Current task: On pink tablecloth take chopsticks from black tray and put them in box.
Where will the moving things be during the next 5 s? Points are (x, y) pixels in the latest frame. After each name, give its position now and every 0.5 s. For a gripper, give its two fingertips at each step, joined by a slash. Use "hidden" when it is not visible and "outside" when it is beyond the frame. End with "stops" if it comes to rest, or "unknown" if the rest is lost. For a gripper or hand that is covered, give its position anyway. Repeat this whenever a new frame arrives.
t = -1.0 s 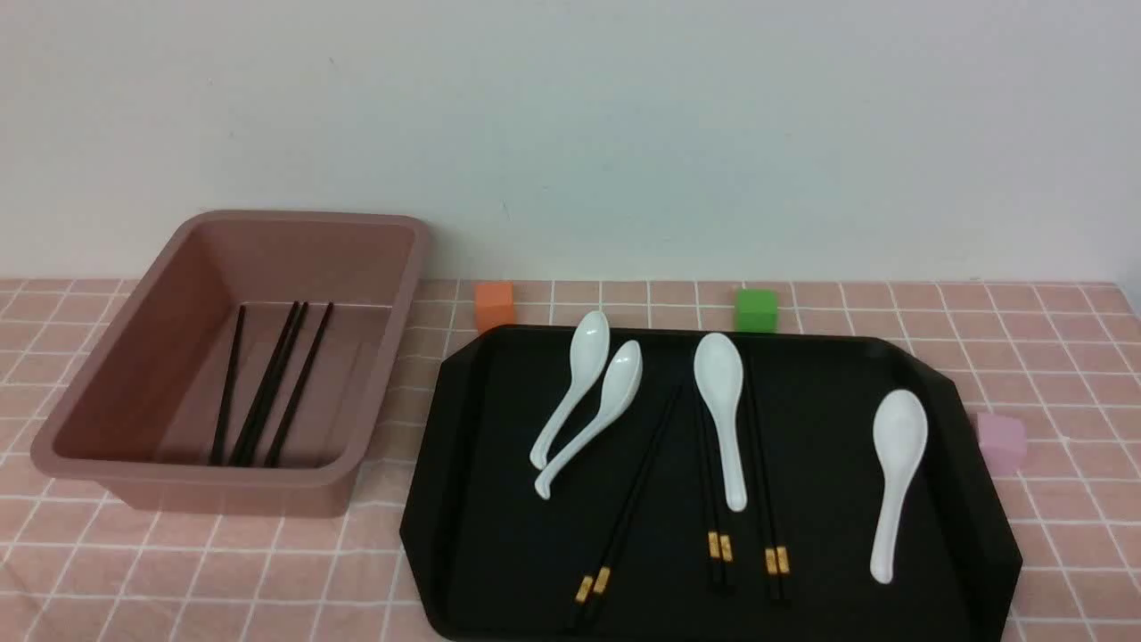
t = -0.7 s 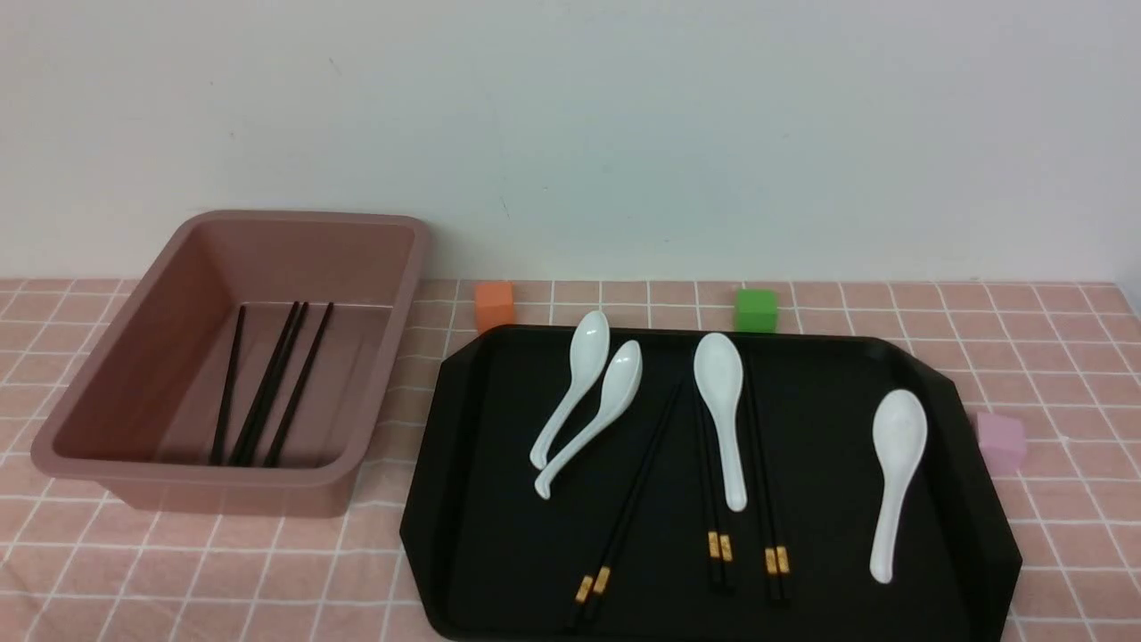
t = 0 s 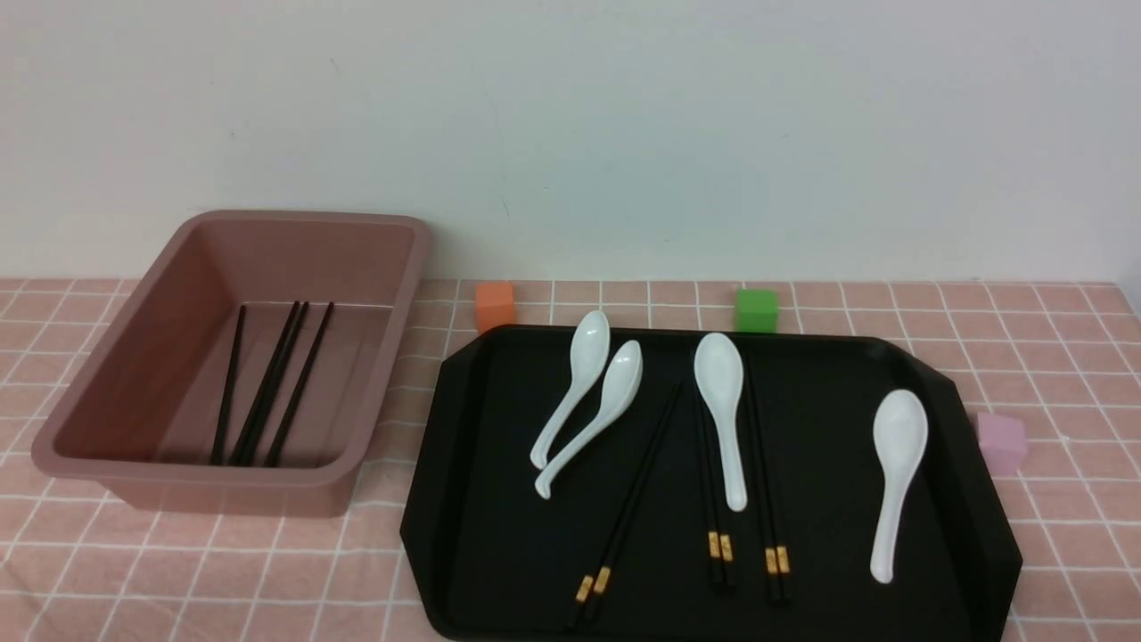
black chopstick pair with gold bands: (765, 483) (765, 483) (765, 483) (765, 483) (765, 483) (765, 483) (766, 483) (770, 481) (854, 462) (715, 257) (244, 212)
robot's right gripper: outside outside outside (1100, 589)/(1107, 589) (839, 554)/(847, 553) (768, 548)/(819, 541) (746, 555)/(794, 549) (766, 555)/(791, 552) (851, 540)/(873, 536) (741, 366)/(766, 361) (293, 321)/(318, 313)

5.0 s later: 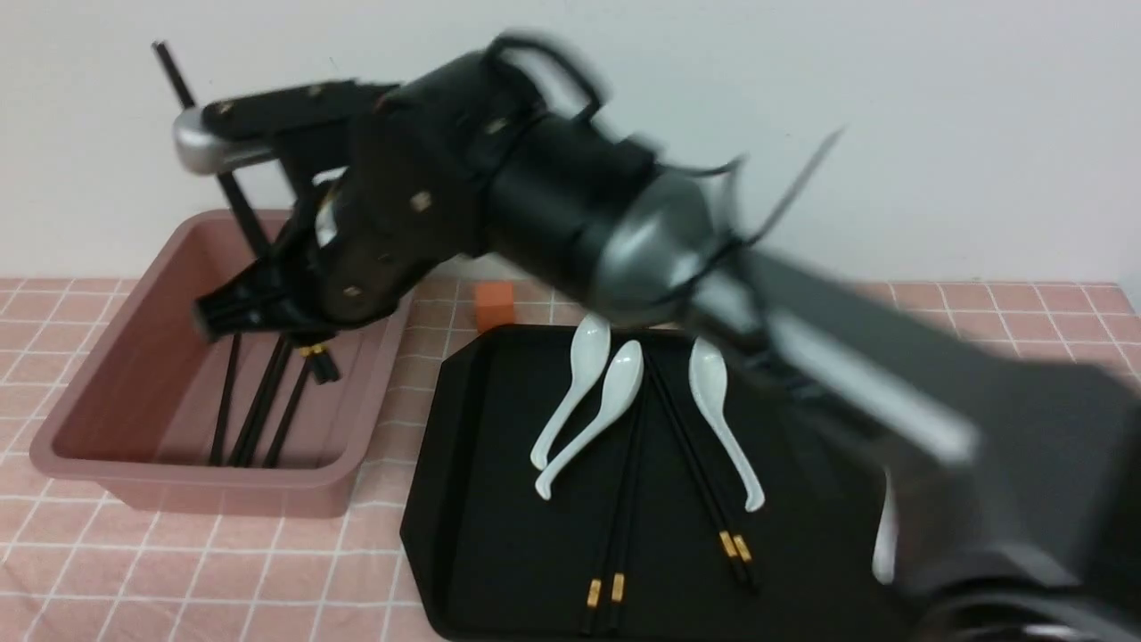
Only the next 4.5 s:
black chopstick pair with gold bands: (244, 212) (240, 270) (236, 329) (232, 387) stops
robot's right gripper: (293, 321)/(318, 313) (283, 353)/(321, 338) (306, 267)/(374, 240) (561, 178)/(561, 178) (759, 367)/(760, 367) (1005, 446)/(1006, 446) outside outside stops

